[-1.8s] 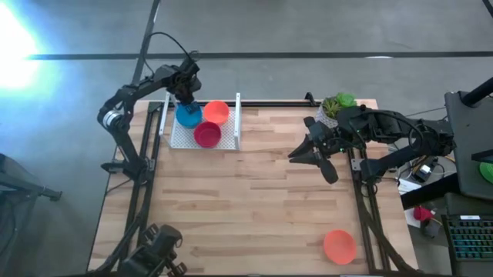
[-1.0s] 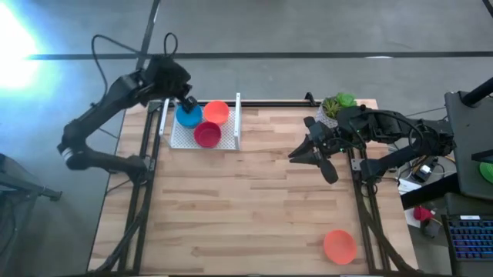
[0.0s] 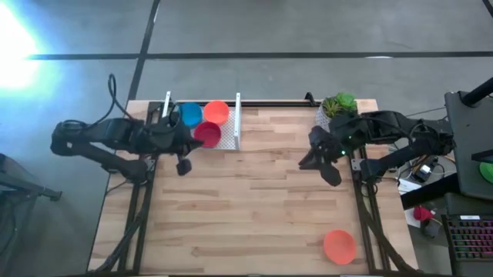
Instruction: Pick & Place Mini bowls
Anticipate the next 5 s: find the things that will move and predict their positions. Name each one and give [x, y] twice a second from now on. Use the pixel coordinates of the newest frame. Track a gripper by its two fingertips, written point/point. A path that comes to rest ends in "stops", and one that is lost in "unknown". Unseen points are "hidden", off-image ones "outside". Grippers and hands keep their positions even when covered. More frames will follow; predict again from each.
orange mini bowl: [340, 247] [340, 247] [340, 247] [340, 247] [340, 247] [340, 247] [340, 245] [339, 252] [324, 253] [297, 231] [269, 209]
robot's left gripper: [203, 143]/[203, 143] [198, 152]/[198, 152] [201, 150]/[201, 150] [201, 150]/[201, 150] [201, 151]/[201, 151] [201, 152]/[201, 152] [202, 151]/[202, 151] [202, 151]/[202, 151] [202, 155]/[202, 155] [201, 161]/[201, 161] [201, 161]/[201, 161]
robot's right gripper: [299, 169]/[299, 166] [321, 212]/[320, 209] [330, 245]/[328, 241] [333, 252]/[331, 249] [332, 250]/[329, 245] [333, 239]/[329, 233] [331, 239]/[327, 234] [332, 239]/[332, 239] [321, 240]/[321, 240] [281, 202]/[281, 202] [257, 184]/[257, 184]

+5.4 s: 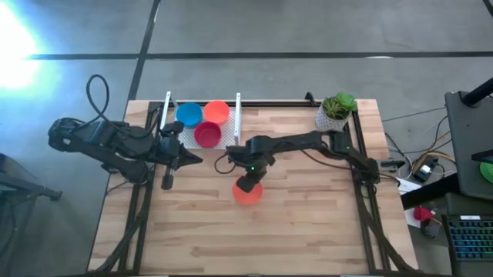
orange mini bowl: [247, 191] [243, 191] [240, 191] [240, 190] [240, 190] [240, 190] [240, 190] [240, 190] [240, 190] [236, 193] [227, 173]
robot's left gripper: [201, 161]/[201, 161] [202, 161]/[202, 161] [202, 161]/[202, 161] [201, 161]/[201, 161] [204, 162]/[204, 164] [223, 165]/[223, 172] [233, 170]/[233, 176] [236, 174]/[236, 180] [237, 175]/[238, 180] [236, 181]/[236, 182] [228, 165]/[228, 165]
robot's right gripper: [254, 184]/[254, 184] [248, 182]/[248, 182] [246, 183]/[248, 180] [249, 169]/[252, 165] [258, 154]/[260, 150] [272, 162]/[273, 157] [278, 169]/[279, 164] stops

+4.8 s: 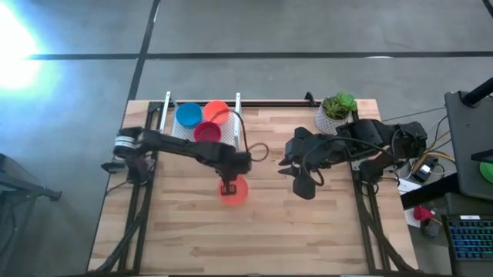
orange mini bowl: [233, 189] [219, 149] [209, 115] [213, 111] stops
robot's left gripper: [234, 177]/[234, 177] [213, 138]/[213, 138] [200, 104]/[200, 104] [207, 101]/[207, 101] [207, 102]/[208, 103] [207, 95]/[210, 97] [207, 104]/[207, 104] [205, 97]/[205, 97] [199, 115]/[199, 115] [188, 128]/[188, 128] [170, 126]/[170, 126]
robot's right gripper: [279, 172]/[279, 166] [279, 172]/[279, 166] [279, 172]/[279, 166] [279, 172]/[279, 166] [279, 172]/[279, 166] [279, 172]/[279, 166] [279, 172]/[279, 166] [279, 169]/[279, 166] [289, 154]/[289, 154] [308, 152]/[308, 152] [328, 147]/[328, 147]

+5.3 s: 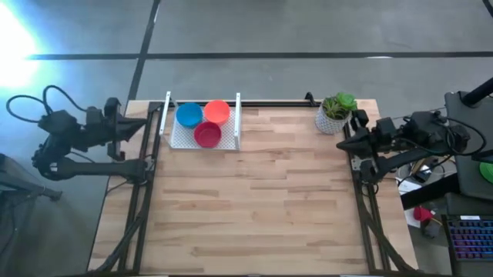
robot's left gripper: [162, 125]/[162, 125] [148, 123]/[148, 123] [133, 121]/[133, 121] [136, 123]/[136, 123] [165, 132]/[165, 132] [184, 141]/[184, 141] [193, 150]/[193, 150] [196, 157]/[196, 157] stops
robot's right gripper: [336, 146]/[336, 146] [351, 142]/[351, 142] [364, 136]/[364, 136] [359, 139]/[359, 139] [339, 152]/[339, 152] [323, 164]/[323, 164] [319, 169]/[319, 168] stops

